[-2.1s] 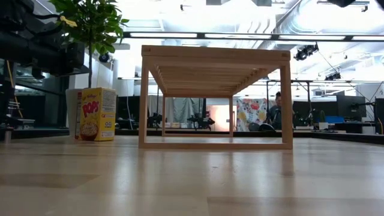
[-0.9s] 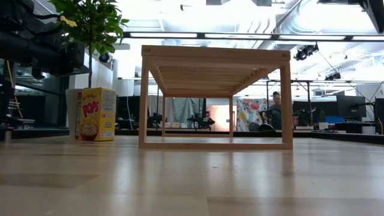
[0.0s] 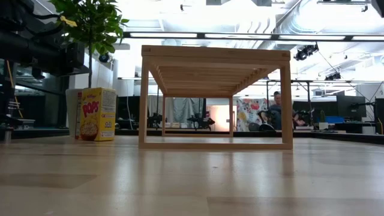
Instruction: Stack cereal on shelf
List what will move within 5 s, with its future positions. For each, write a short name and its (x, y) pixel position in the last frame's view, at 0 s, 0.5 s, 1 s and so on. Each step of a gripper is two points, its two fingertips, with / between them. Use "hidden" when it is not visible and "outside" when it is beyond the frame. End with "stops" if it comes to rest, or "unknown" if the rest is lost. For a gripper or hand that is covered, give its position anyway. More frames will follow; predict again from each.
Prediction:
dark red cereal box: hidden hidden hidden hidden hidden hidden hidden hidden hidden (197, 29) (206, 50)
robot's right gripper: outside outside outside/(372, 32) outside/(376, 22) outside/(379, 43) outside/(379, 52) outside/(377, 78) outside outside (197, 24)/(203, 25) (207, 46)/(213, 47)

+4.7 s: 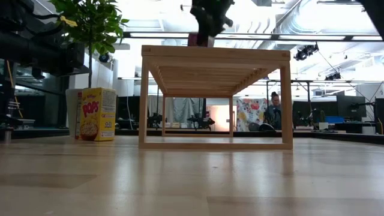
dark red cereal box: (201, 49) (209, 50) (211, 56) hidden hidden hidden hidden hidden hidden hidden hidden
robot's right gripper: (199, 44)/(204, 44) (207, 44)/(213, 47) (206, 50)/(214, 53) (206, 55)/(214, 56) (203, 53)/(214, 56) (200, 49)/(212, 52) (193, 33)/(202, 38) (190, 46)/(190, 46) (193, 48)/(193, 48) (192, 56)/(192, 56) (185, 30)/(185, 30)

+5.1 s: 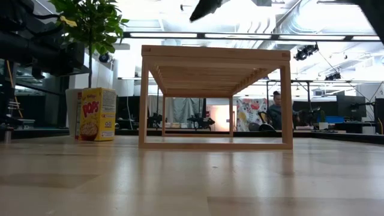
yellow Corn Pops box: (98, 114) (98, 114) (98, 114) (98, 114) (98, 114) (98, 114) (98, 114) (98, 114) (98, 114) (97, 113) (95, 103)
robot's left gripper: (88, 61)/(88, 61) (88, 61)/(88, 61) (88, 61)/(88, 61) (88, 61)/(88, 61) (104, 27)/(104, 27) (112, 45)/(111, 42) (107, 61)/(90, 61) (112, 78)/(94, 79) (109, 82)/(91, 80) (103, 97)/(85, 94) (97, 89)/(89, 87)
robot's right gripper: (190, 20)/(190, 20) (257, 2)/(257, 2) outside (243, 8)/(243, 9) (239, 22)/(239, 22) (240, 22)/(240, 22) (240, 25)/(240, 25) stops

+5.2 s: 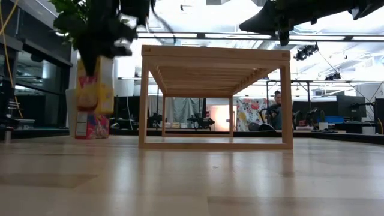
yellow Corn Pops box: (95, 85) (149, 14) (205, 23) (213, 35) (219, 46) (215, 49) (215, 52) stops
robot's left gripper: (97, 69)/(90, 67) (147, 0)/outside (201, 11)/(198, 11) (210, 31)/(207, 31) (218, 32)/(214, 34) (224, 28)/(221, 29) (224, 21)/(222, 22) outside (189, 0)/outside (186, 16)/(186, 12) (184, 25)/(185, 20)
robot's right gripper: (240, 27)/(240, 27) (239, 10)/(239, 10) outside outside outside outside outside outside (236, 32)/(243, 41) (226, 47)/(233, 52) (216, 53)/(224, 54)

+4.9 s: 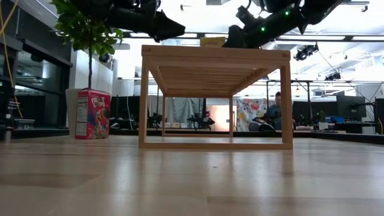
yellow Corn Pops box: (213, 53) (212, 52) (214, 50) (217, 46) (238, 34) (239, 46) (239, 51) (238, 50) (235, 49) stops
robot's left gripper: (185, 24)/(185, 20) (187, 41)/(188, 36) (199, 51)/(201, 47) (199, 42)/(201, 38) (192, 5)/(193, 1) outside stops
robot's right gripper: (216, 55)/(225, 56) (214, 51)/(221, 54) (213, 49)/(220, 53) (215, 44)/(218, 46) (233, 29)/(237, 31) (234, 45)/(240, 47) (233, 52)/(240, 54) (231, 51)/(240, 55) (228, 50)/(241, 54) (225, 43)/(240, 48) (230, 24)/(244, 31)

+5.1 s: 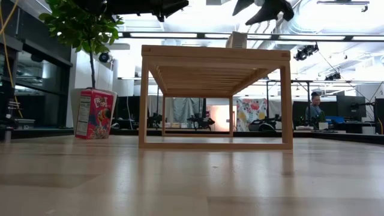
robot's right gripper: (232, 17)/(245, 25) outside/(260, 6) outside/(259, 8) outside/(312, 1) outside outside outside outside outside outside outside

